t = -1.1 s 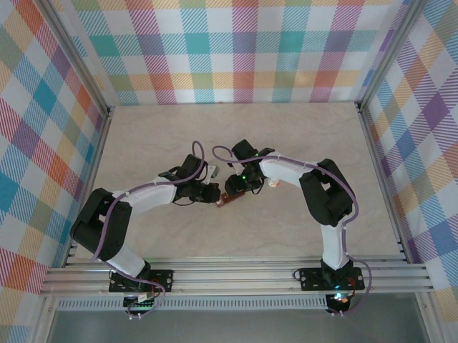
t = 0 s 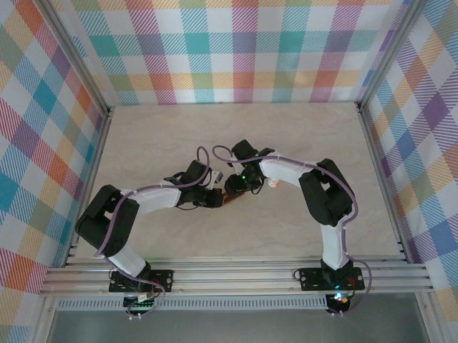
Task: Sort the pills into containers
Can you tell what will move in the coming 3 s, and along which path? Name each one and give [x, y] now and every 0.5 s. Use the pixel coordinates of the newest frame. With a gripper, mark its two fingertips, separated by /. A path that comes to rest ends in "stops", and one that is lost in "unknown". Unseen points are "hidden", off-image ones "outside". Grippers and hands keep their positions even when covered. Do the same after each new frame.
robot's left gripper: [222, 202]/[222, 202] [221, 201]/[222, 201] [210, 186]/[225, 189] [184, 154]/[209, 158] [141, 145]/[170, 143] [141, 176]/[167, 175] [150, 174]/[174, 174]
robot's right gripper: [230, 193]/[242, 190] [229, 193]/[241, 189] [225, 181]/[242, 179] [252, 148]/[275, 147] [303, 144]/[330, 149] [308, 164]/[334, 166] [302, 170]/[326, 170]

